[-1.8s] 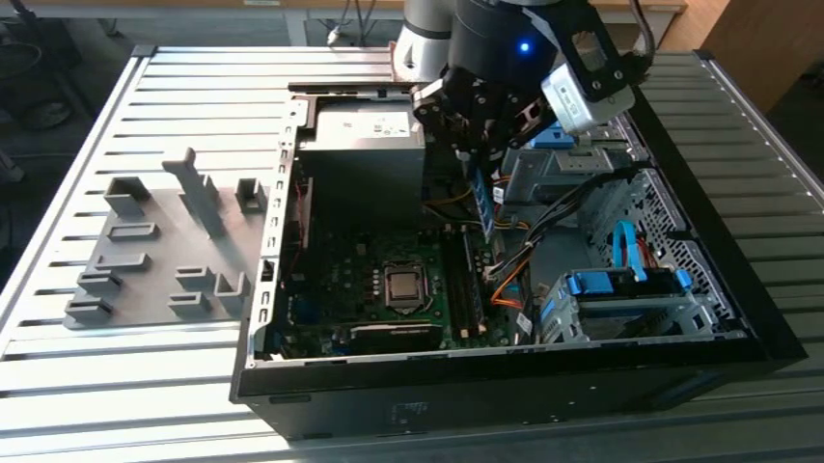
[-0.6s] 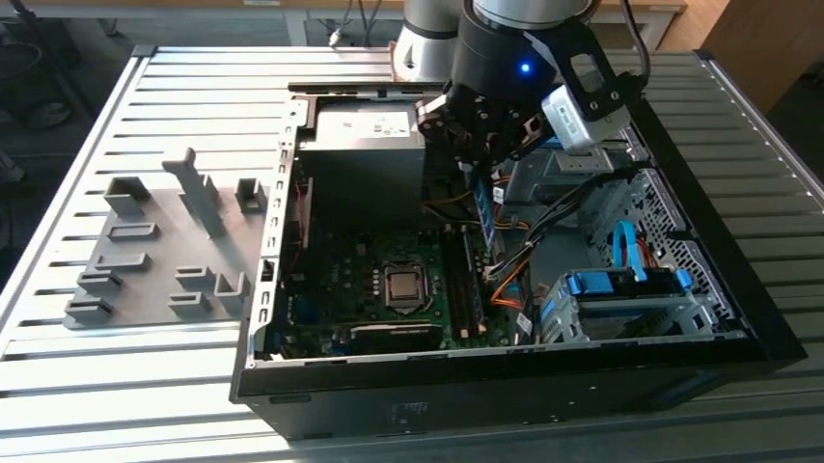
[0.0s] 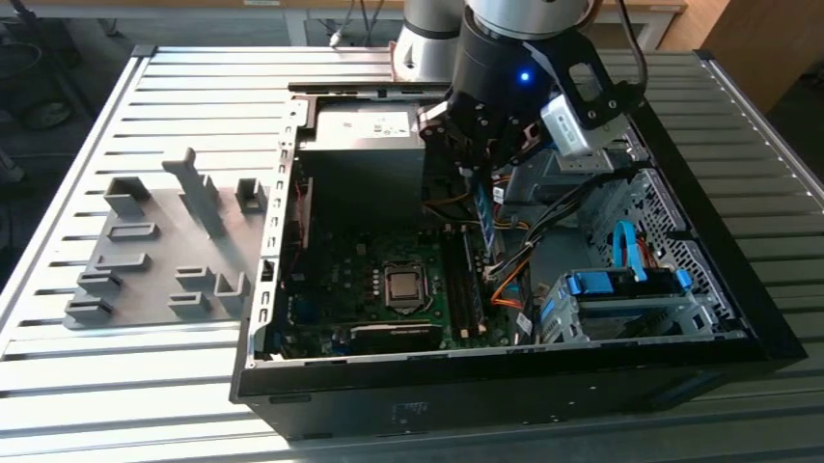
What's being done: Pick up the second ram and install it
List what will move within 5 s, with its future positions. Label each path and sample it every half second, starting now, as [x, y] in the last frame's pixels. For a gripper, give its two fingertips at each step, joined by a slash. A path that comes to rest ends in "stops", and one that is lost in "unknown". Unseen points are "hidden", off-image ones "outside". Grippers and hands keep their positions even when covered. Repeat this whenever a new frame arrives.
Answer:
blue RAM stick: [484, 205] [484, 207] [484, 211] [483, 216] [483, 219] [483, 219] [483, 219] [483, 219] [481, 223] [480, 225] [479, 230]
gripper: [476, 191]/[472, 191] [476, 195]/[472, 195] [476, 198]/[472, 198] [475, 202]/[471, 202] [474, 203]/[470, 203] [474, 202]/[470, 202] [474, 202]/[470, 202] [474, 203]/[470, 203] [473, 207]/[469, 207] [473, 210]/[469, 210] [472, 214]/[468, 214]

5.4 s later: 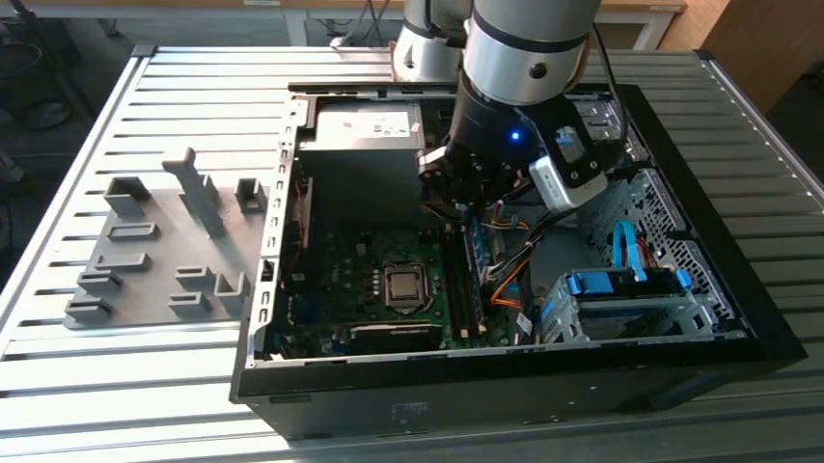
blue RAM stick: [478, 234] [477, 236] [476, 237] [476, 237] [476, 238] [475, 241] [474, 244] [473, 247] [472, 251] stops
gripper: [471, 220]/[467, 220] [470, 224]/[466, 224] [470, 225]/[466, 225] [470, 225]/[466, 225] [470, 225]/[466, 225] [469, 229]/[465, 229] [468, 232]/[464, 232] [468, 237]/[464, 237] [467, 241]/[463, 241] [466, 244]/[462, 244] [464, 248]/[461, 248]

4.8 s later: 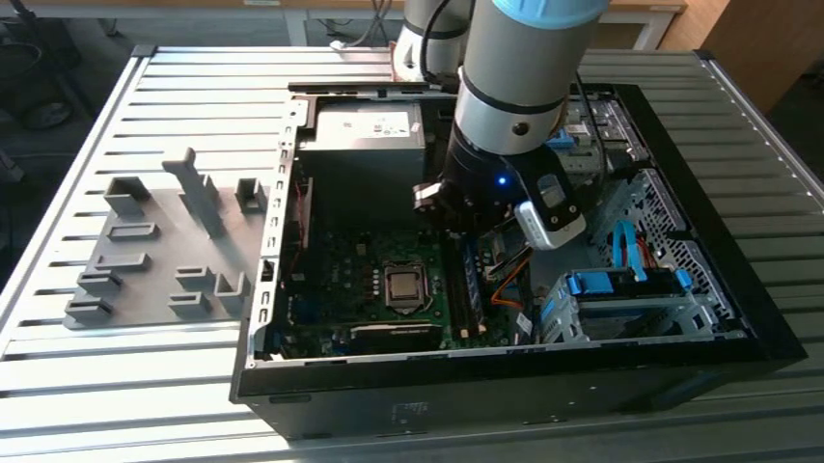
gripper: [465, 246]/[461, 246] [464, 250]/[460, 250] [463, 251]/[460, 251] [463, 251]/[460, 251] [463, 252]/[459, 252] [461, 254]/[457, 254] [460, 256]/[456, 256] [459, 259]/[456, 259] stops

